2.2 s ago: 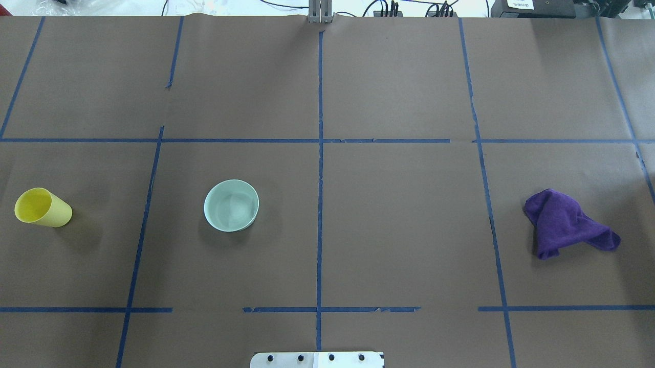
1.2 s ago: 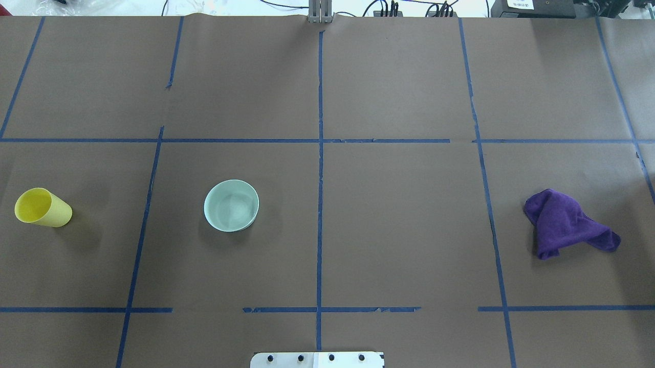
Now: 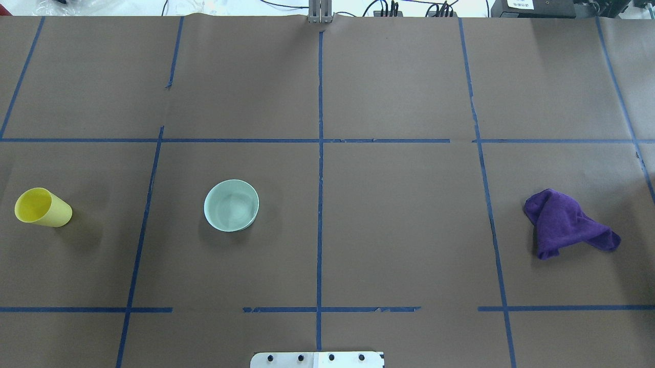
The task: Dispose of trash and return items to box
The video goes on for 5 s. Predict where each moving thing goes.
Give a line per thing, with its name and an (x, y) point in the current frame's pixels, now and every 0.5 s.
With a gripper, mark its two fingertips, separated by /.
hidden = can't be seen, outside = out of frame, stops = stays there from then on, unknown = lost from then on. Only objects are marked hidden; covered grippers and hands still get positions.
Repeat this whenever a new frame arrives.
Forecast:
yellow cup: (43, 208) (43, 208) (43, 208) (43, 208) (39, 211) (20, 208) hidden hidden hidden hidden hidden
left gripper: outside outside (26, 186)/(16, 188) (28, 198)/(19, 201) (24, 206)/(17, 208) (19, 210)/(14, 211) outside outside outside outside outside

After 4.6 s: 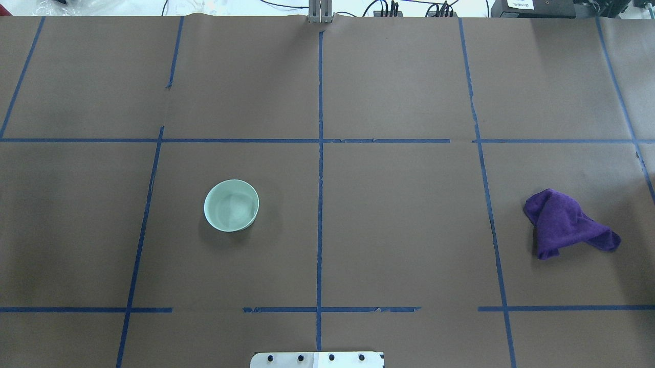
purple cloth: (566, 223) (566, 223) (566, 223) (566, 223) (566, 223) (566, 223) (566, 223) (572, 219) (581, 212) (614, 200) hidden
right gripper: outside outside outside outside (580, 216)/(592, 225) (577, 224)/(588, 233) (574, 234)/(584, 243) (588, 225)/(595, 233) (607, 210)/(612, 216) outside outside

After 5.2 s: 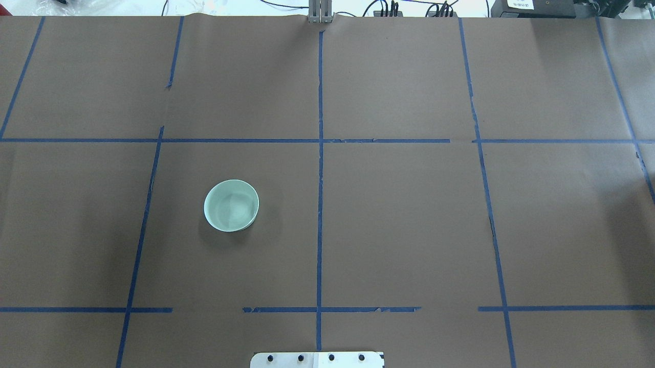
pale green bowl: (231, 205) (231, 205) (231, 205) (231, 205) (231, 205) (231, 205) (231, 205) (196, 188) (146, 162) (96, 137) hidden
left gripper: outside outside outside outside (152, 132)/(144, 129) (182, 164)/(174, 163) (211, 195)/(203, 196) (181, 184)/(174, 186) (127, 158)/(120, 159) (73, 131)/(66, 132) outside

